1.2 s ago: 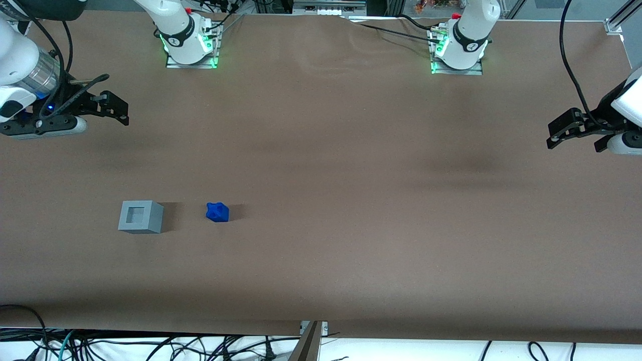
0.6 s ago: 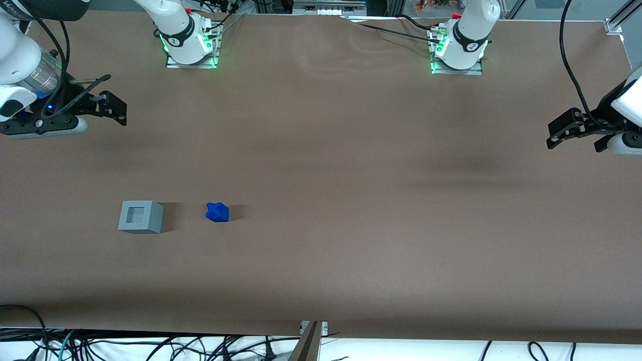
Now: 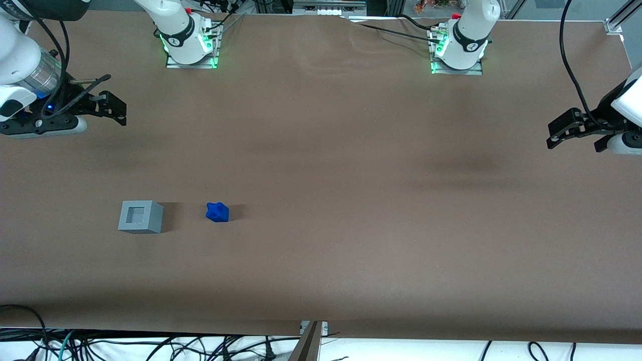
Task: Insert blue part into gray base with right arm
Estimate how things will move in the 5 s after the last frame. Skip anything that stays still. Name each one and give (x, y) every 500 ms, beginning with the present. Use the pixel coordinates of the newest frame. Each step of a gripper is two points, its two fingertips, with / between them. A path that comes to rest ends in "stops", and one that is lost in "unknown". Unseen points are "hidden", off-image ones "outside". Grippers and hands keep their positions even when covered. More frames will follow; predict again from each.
blue part: (218, 213) (218, 213) (218, 213) (218, 213) (218, 213) (218, 213) (208, 211) (195, 209) (182, 207) (160, 206) (132, 205)
gripper: (83, 126)/(122, 122) (83, 126)/(122, 122) (83, 126)/(123, 123) (127, 164)/(162, 164) (193, 201)/(221, 203) (203, 210)/(230, 210) (205, 212)/(230, 213) (210, 214)/(224, 214) (189, 210)/(205, 209) (124, 207)/(141, 204) (118, 206)/(135, 202)

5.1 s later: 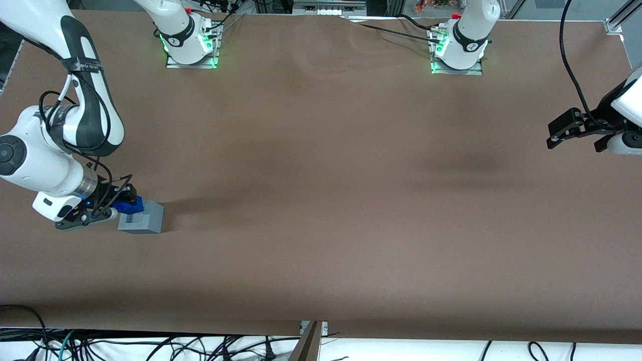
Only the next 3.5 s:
gripper: (118, 207)/(134, 203) (116, 214)/(132, 212) (117, 215)/(133, 213) (118, 216)/(134, 214) (119, 217)/(134, 216) (113, 218)/(133, 217) (99, 213)/(130, 211) (60, 161)/(98, 157)

